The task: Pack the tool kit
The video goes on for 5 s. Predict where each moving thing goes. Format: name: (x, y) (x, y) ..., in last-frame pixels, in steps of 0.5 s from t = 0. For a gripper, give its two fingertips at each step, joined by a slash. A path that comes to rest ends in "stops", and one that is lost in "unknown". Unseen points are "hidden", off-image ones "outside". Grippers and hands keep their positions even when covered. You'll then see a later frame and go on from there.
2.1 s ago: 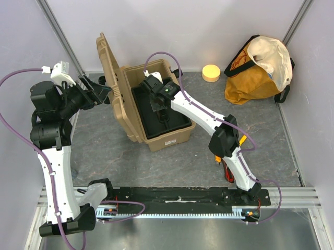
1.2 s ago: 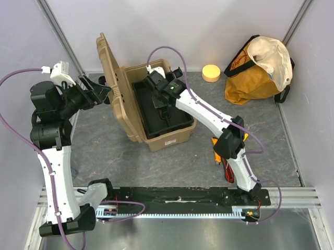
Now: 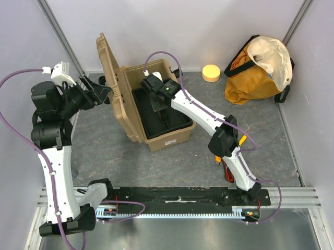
blue and red screwdriver: (231, 151) (231, 151) (231, 151) (231, 151) (231, 151) (231, 151) (230, 150) (228, 149) (218, 130) (186, 98) (175, 104)
robot's right gripper: (159, 108)/(164, 106) (159, 108)/(164, 106) (157, 105)/(165, 103) (161, 96)/(171, 94) (210, 108)/(222, 109) (231, 138)/(236, 139) (230, 141)/(233, 142) (228, 142)/(231, 143) (227, 113)/(227, 114) (186, 85)/(187, 85) (171, 95)/(172, 94)

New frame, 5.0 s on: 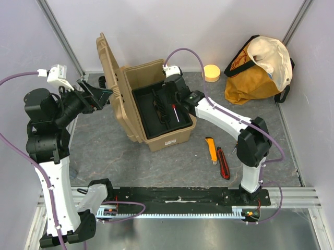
blue and red screwdriver: (174, 105) (171, 108) (168, 108) stops
yellow screwdriver: (240, 143) (240, 143) (240, 143) (240, 143) (240, 143) (240, 143) (237, 140) (223, 117) (188, 93) (171, 98) (174, 103)
robot's right gripper: (171, 95)/(172, 94) (167, 97)/(175, 94) (153, 101)/(164, 96) (188, 92)/(202, 91) (239, 118)/(251, 124) (240, 140)/(248, 148) (242, 141)/(243, 141) (236, 109)/(236, 109) (184, 85)/(184, 85) (174, 91)/(174, 91) (174, 97)/(174, 97)

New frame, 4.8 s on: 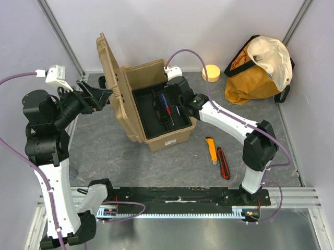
red and black utility knife: (223, 163) (223, 163) (223, 163) (223, 163) (223, 163) (223, 163) (224, 159) (227, 128) (192, 98) (162, 107) (147, 114)
robot's right gripper: (174, 94)/(174, 94) (171, 100)/(176, 98) (188, 91)/(199, 89) (221, 128)/(236, 128) (220, 144)/(235, 147) (218, 156)/(230, 160) (222, 156)/(224, 157) (229, 118)/(233, 119) (186, 89)/(191, 89) (149, 100)/(153, 99) (143, 107)/(147, 105)

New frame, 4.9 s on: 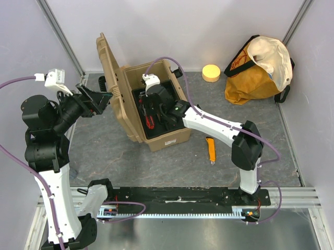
orange utility knife: (211, 150) (211, 150) (211, 150) (211, 150) (211, 150) (211, 150) (212, 150) (213, 144) (197, 119) (165, 110) (150, 113)
robot's right gripper: (143, 106)/(147, 105) (144, 110)/(148, 108) (143, 110)/(149, 109) (152, 99)/(162, 98) (218, 109)/(237, 112) (212, 138)/(228, 140) (209, 149)/(218, 151) (213, 147)/(218, 148) (202, 112)/(207, 113) (158, 103)/(163, 102) (145, 111)/(150, 109)

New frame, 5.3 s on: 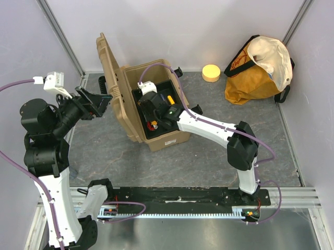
tan toolbox with hinged lid: (149, 100) (149, 100) (149, 100) (149, 100) (150, 99) (152, 99) (155, 98) (158, 102) (159, 103) (157, 103) (154, 105)
robot's left gripper: (97, 96)/(110, 94) (97, 96)/(110, 94) (98, 97)/(111, 95) (108, 98)/(119, 96) (117, 92)/(123, 92) (125, 87)/(130, 88) (141, 79)/(145, 79) (140, 77)/(145, 77) (127, 105)/(138, 101) (126, 110)/(137, 106) (123, 101)/(134, 98)
robot's right gripper: (147, 112)/(151, 110) (146, 111)/(155, 108) (159, 101)/(170, 98) (197, 115)/(209, 115) (188, 125)/(198, 126) (187, 125)/(196, 126) (190, 123)/(200, 124) (209, 119)/(222, 122) (187, 111)/(203, 110) (178, 117)/(187, 116) (175, 122)/(186, 123)

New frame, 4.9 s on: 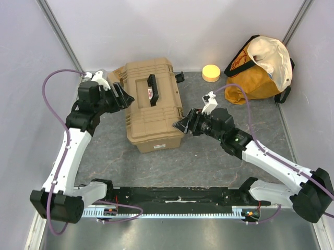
robot's left gripper: (122, 102)/(133, 99) (141, 107)/(152, 109) (154, 115)/(167, 120) stops
robot's right gripper: (174, 124)/(184, 124) (202, 103)/(213, 109) (205, 122)/(208, 129) (192, 114)/(193, 122) (190, 111)/(189, 121) (183, 117)/(183, 128) (182, 113)/(180, 126) (185, 111)/(188, 121) (184, 110)/(189, 118) stops

